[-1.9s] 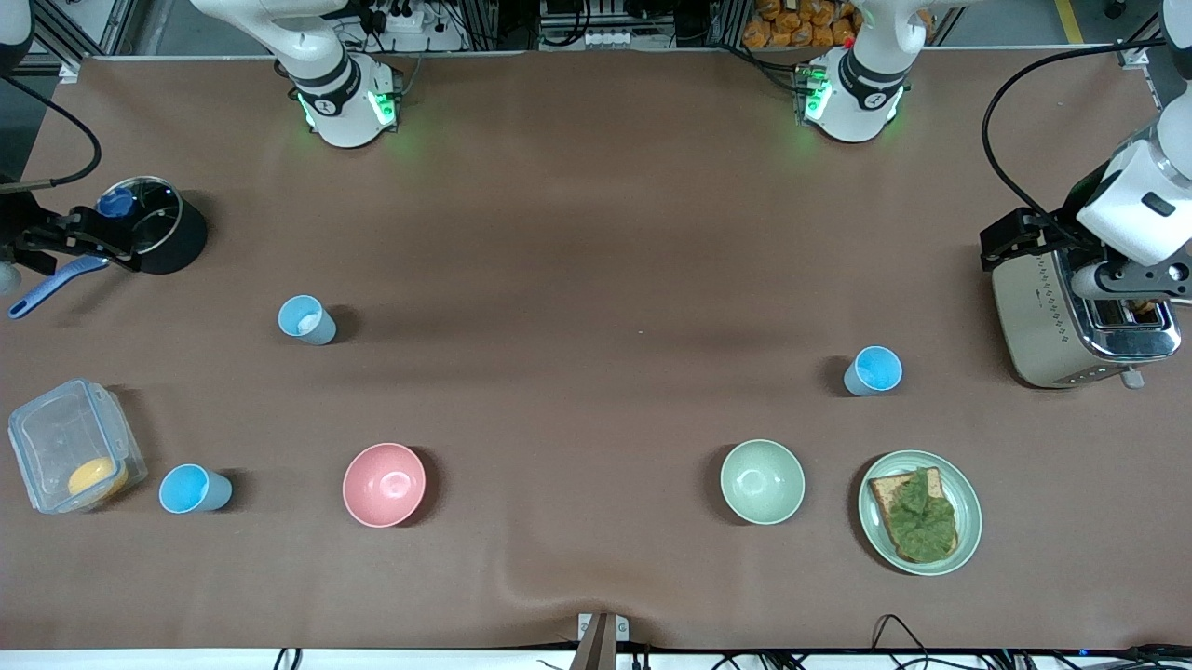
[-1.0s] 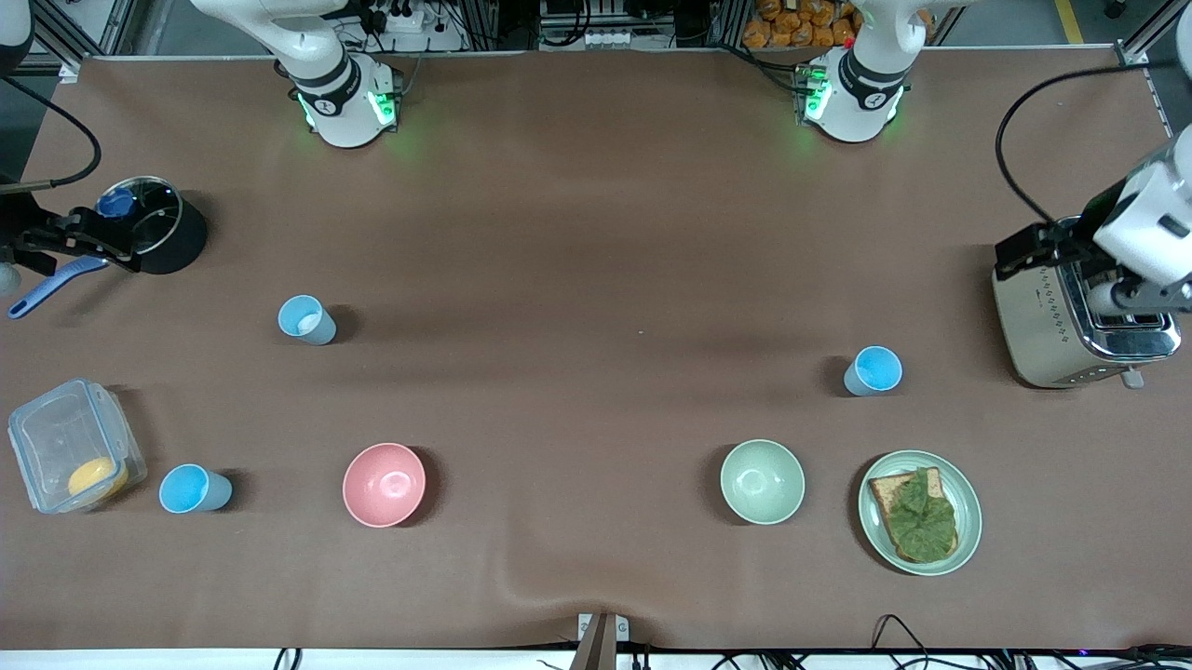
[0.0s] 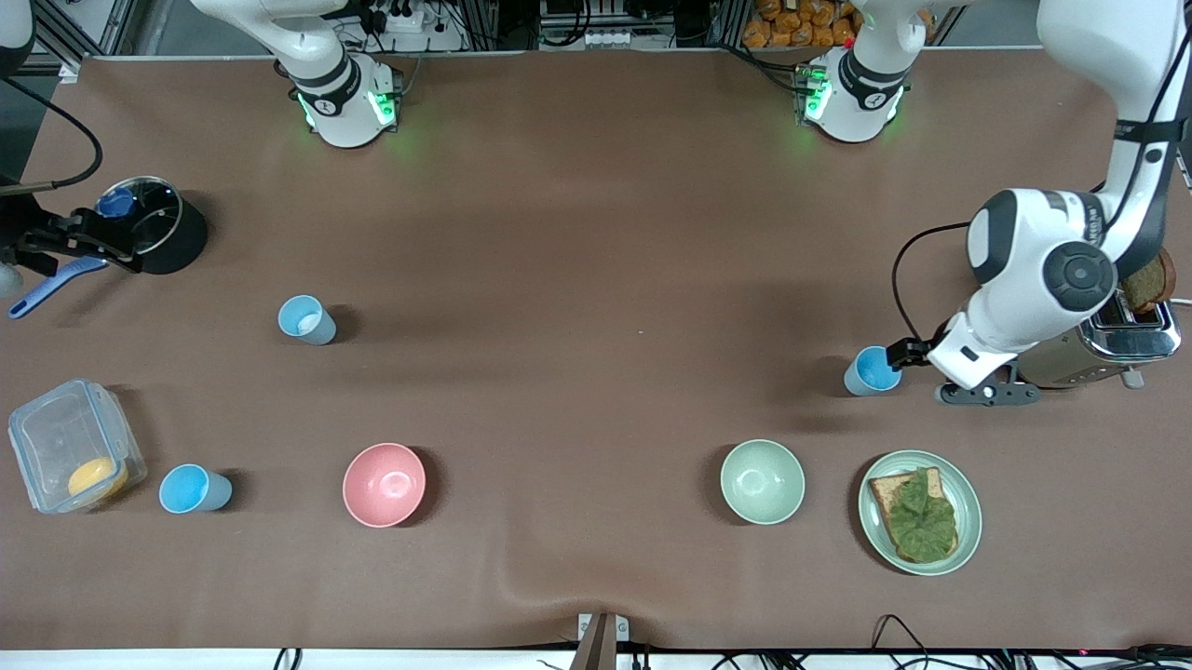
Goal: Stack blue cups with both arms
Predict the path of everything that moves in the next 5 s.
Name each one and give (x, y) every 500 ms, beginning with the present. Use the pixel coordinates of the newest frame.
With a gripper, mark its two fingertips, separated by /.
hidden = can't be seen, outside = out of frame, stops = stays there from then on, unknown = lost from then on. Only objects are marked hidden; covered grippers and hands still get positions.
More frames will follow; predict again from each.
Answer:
pale blue cup: (307, 320) (307, 320) (307, 320) (309, 322) (311, 324) (313, 324) (314, 324) (337, 324) (376, 324) hidden hidden
bright blue cup: (872, 370) (872, 370) (872, 370) (876, 378) (877, 385) (865, 383) (853, 381) (847, 378) (846, 376) (855, 371) (866, 365)
robot's left gripper: (896, 368)/(952, 368) (868, 372)/(920, 370) (865, 376)/(895, 375) (883, 382)/(885, 382) (891, 393)/(893, 393) (883, 392)/(885, 392) (879, 391)/(881, 391) (855, 381)/(857, 381) (858, 383)/(860, 383) (879, 374)/(881, 374) (884, 372)/(886, 371)
robot's right gripper: (59, 269)/(138, 266) (172, 303)/(242, 292) (245, 331)/(306, 318) (286, 335)/(339, 323) (297, 319)/(346, 308) (299, 315)/(344, 306) (319, 312)/(334, 309) (326, 313)/(328, 313) (372, 311)/(375, 311) (478, 298)/(481, 297) (515, 300)/(517, 300)

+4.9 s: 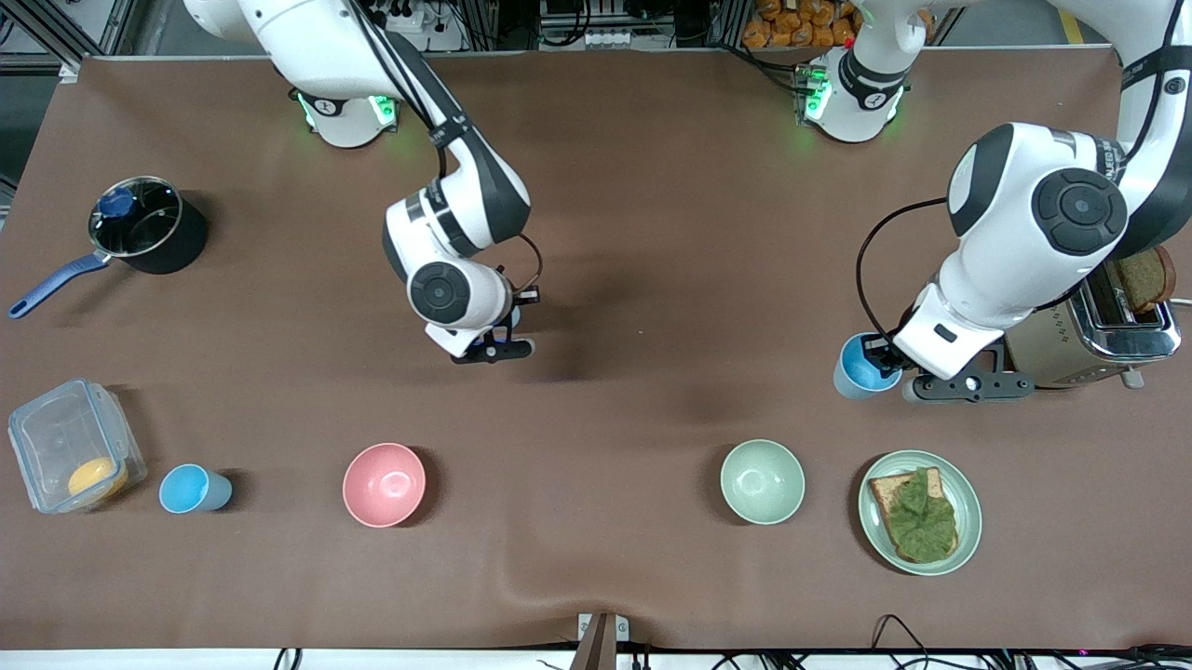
bright blue cup: (864, 367) (875, 356) (859, 341) (788, 320) (703, 304) (607, 294) (510, 285) (506, 298) stops
robot's left gripper: (883, 372)/(885, 372) (892, 363)/(895, 363) (877, 346)/(879, 346) (824, 330)/(827, 330) (705, 297)/(707, 296) (590, 290)/(592, 289) (529, 281)/(531, 280) (519, 291)/(521, 291) (509, 296)/(531, 289) (613, 332)/(673, 309) (835, 350)/(910, 335)
robot's right gripper: (511, 299)/(514, 299) (524, 306)/(526, 305) (515, 311)/(549, 306) (459, 312)/(513, 307) (369, 323)/(426, 320) (257, 314)/(317, 316) (152, 281)/(220, 289) (99, 250)/(170, 255) (88, 254)/(161, 257) stops

